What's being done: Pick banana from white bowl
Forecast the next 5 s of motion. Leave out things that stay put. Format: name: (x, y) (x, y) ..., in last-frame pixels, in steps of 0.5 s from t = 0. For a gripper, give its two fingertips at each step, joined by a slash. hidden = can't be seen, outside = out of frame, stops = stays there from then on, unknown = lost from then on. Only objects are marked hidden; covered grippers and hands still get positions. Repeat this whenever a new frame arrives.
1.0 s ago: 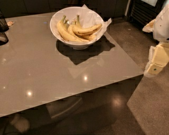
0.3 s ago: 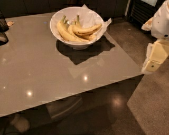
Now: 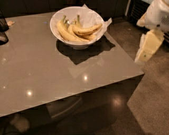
robot gripper: (139, 63)/(138, 24) (134, 53)/(135, 16) (127, 44)/(129, 10) (118, 35)/(121, 5) (109, 27)/(113, 1) (105, 25)/(109, 0) (97, 24)/(101, 2) (93, 25)/(97, 3) (88, 25)/(92, 5) (86, 27)/(90, 8) (86, 30)/(89, 12)

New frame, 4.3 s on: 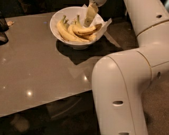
yellow banana with brown spots: (87, 30) (87, 30) (87, 30) (87, 30) (87, 30) (87, 30) (87, 30) (87, 29) (87, 27) (87, 23) (87, 21)
robot gripper: (86, 26)/(90, 7) (86, 29)/(89, 11) (85, 32)/(88, 14) (85, 35)/(86, 18) (84, 37)/(86, 22) (84, 37)/(86, 25) (85, 36)/(86, 29) (86, 35)/(86, 28) (86, 33)/(86, 27) (87, 30)/(88, 23) (87, 29)/(88, 21)

